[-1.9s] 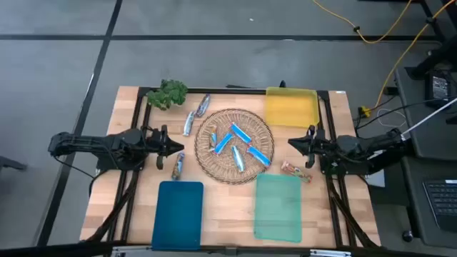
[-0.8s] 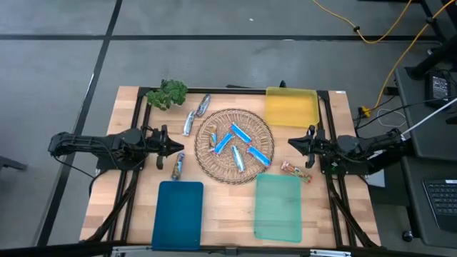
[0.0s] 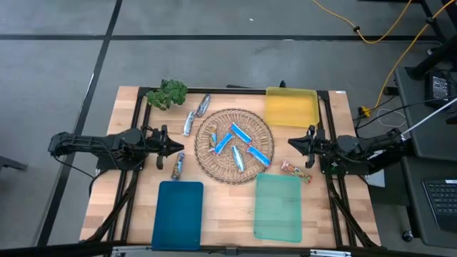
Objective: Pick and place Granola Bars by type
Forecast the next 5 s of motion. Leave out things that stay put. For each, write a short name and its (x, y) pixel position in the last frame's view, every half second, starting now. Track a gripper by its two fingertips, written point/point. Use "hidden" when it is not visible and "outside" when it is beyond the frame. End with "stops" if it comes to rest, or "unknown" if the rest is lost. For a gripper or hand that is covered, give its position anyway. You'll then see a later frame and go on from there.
robot's left gripper: (185, 147)/(184, 148) (185, 147)/(184, 149) (185, 147)/(184, 149) (185, 145)/(185, 147) (180, 126)/(181, 126) (174, 115)/(174, 116) (165, 99)/(165, 101) (187, 86)/(188, 88) (192, 91)/(193, 92) (191, 107)/(194, 111) (185, 121)/(193, 129)
robot's right gripper: (288, 141)/(288, 140) (288, 141)/(288, 140) (288, 141)/(288, 140) (288, 141)/(288, 140) (292, 134)/(292, 133) (300, 122)/(301, 121) (302, 112)/(302, 111) (299, 111)/(299, 110) (297, 112)/(298, 111) (295, 115)/(296, 114) (294, 118)/(294, 116)

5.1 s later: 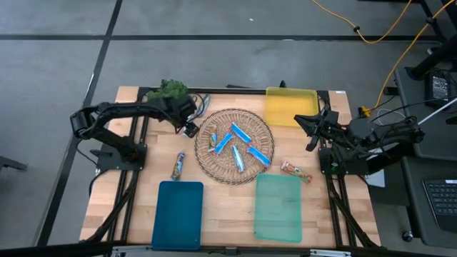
silver-backed granola bar: (189, 124) (189, 124) (189, 123) (191, 121) (193, 116) (212, 109) (226, 105) (241, 118) (244, 115) stops
robot's left gripper: (184, 123)/(192, 130) (182, 123)/(191, 129) (183, 127)/(191, 134) (186, 129)/(190, 132) (190, 128)/(192, 129) (209, 117)/(210, 119) (222, 114)/(222, 117) (236, 124)/(236, 127) (239, 120)/(240, 123) stops
robot's right gripper: (294, 118)/(294, 116) (294, 118)/(295, 116) (294, 118)/(295, 116) (294, 118)/(294, 116) (294, 118)/(294, 116) (294, 118)/(294, 117) (289, 126)/(290, 123) (276, 117)/(280, 107) (250, 122)/(252, 111) (241, 118)/(242, 109) (242, 113)/(243, 111)

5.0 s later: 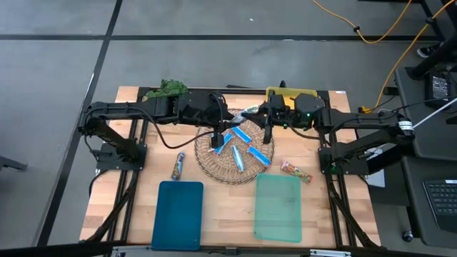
silver-backed granola bar: (245, 115) (252, 102) (274, 92) (292, 85) (301, 84) (289, 97) (286, 104) (281, 108) stops
robot's left gripper: (239, 121)/(239, 125) (236, 120)/(236, 129) (233, 117)/(235, 127) (233, 115)/(235, 124) (233, 114)/(235, 123) (232, 113)/(235, 122) (232, 113)/(235, 122) (232, 113)/(235, 122) (222, 107)/(225, 115) (208, 99)/(213, 106) (201, 94)/(206, 100)
robot's right gripper: (242, 113)/(243, 111) (253, 97)/(254, 96) (273, 87)/(274, 86) (294, 80)/(295, 79) (297, 85)/(298, 83) (288, 94)/(289, 93) (285, 101)/(286, 100) (285, 103)/(287, 101) (288, 97)/(291, 94) (285, 96)/(287, 92) (281, 118)/(282, 113)

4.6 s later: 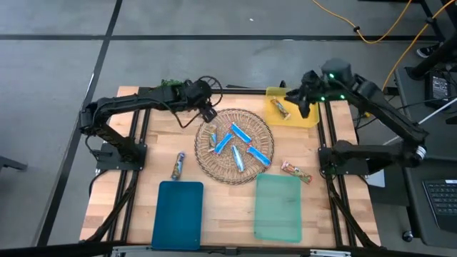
blue granola bar: hidden hidden (204, 105) (204, 105) (204, 105) hidden hidden hidden hidden hidden (189, 129)
robot's left gripper: (205, 96)/(210, 103) (201, 95)/(205, 101) (204, 100)/(209, 107) (199, 103)/(205, 110) (198, 105)/(204, 112) (197, 109)/(203, 116) (197, 110)/(203, 116) (201, 113)/(202, 114) (199, 115)/(199, 115) (201, 110)/(201, 110) (200, 106)/(200, 106)
robot's right gripper: (285, 99)/(286, 95) (280, 121)/(280, 116) (278, 125)/(277, 120) stops

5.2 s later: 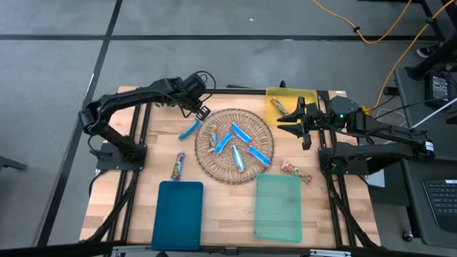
blue granola bar: (189, 129) (189, 130) (189, 130) (189, 130) (195, 127) (203, 123) (208, 122) (196, 146) (185, 170) (183, 185) (181, 200)
robot's left gripper: (200, 107)/(200, 107) (191, 122)/(193, 124) (183, 128)/(190, 136) (184, 130)/(189, 135) (186, 135)/(188, 136) (200, 136)/(201, 137) (205, 129)/(206, 130) (191, 143)/(191, 145) (177, 178)/(177, 180) (175, 202)/(175, 204) (173, 206)/(173, 208)
robot's right gripper: (278, 126)/(277, 121) (278, 127)/(277, 121) (277, 127)/(277, 121) (277, 127)/(277, 121) (277, 127)/(277, 121) (277, 127)/(277, 121) (277, 127)/(277, 121) (277, 127)/(277, 121) (277, 127)/(277, 121) (276, 127)/(276, 121) (271, 133)/(270, 128)

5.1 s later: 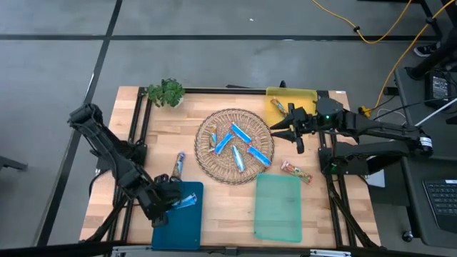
robot's left gripper: (174, 206)/(174, 208) (175, 204)/(175, 206) (176, 199)/(176, 202) (176, 194)/(178, 204) (178, 185)/(180, 194) (176, 176)/(178, 185) (170, 163)/(172, 171) (165, 144)/(170, 151) (169, 138)/(176, 143) (175, 145)/(182, 151) (174, 155)/(183, 162)

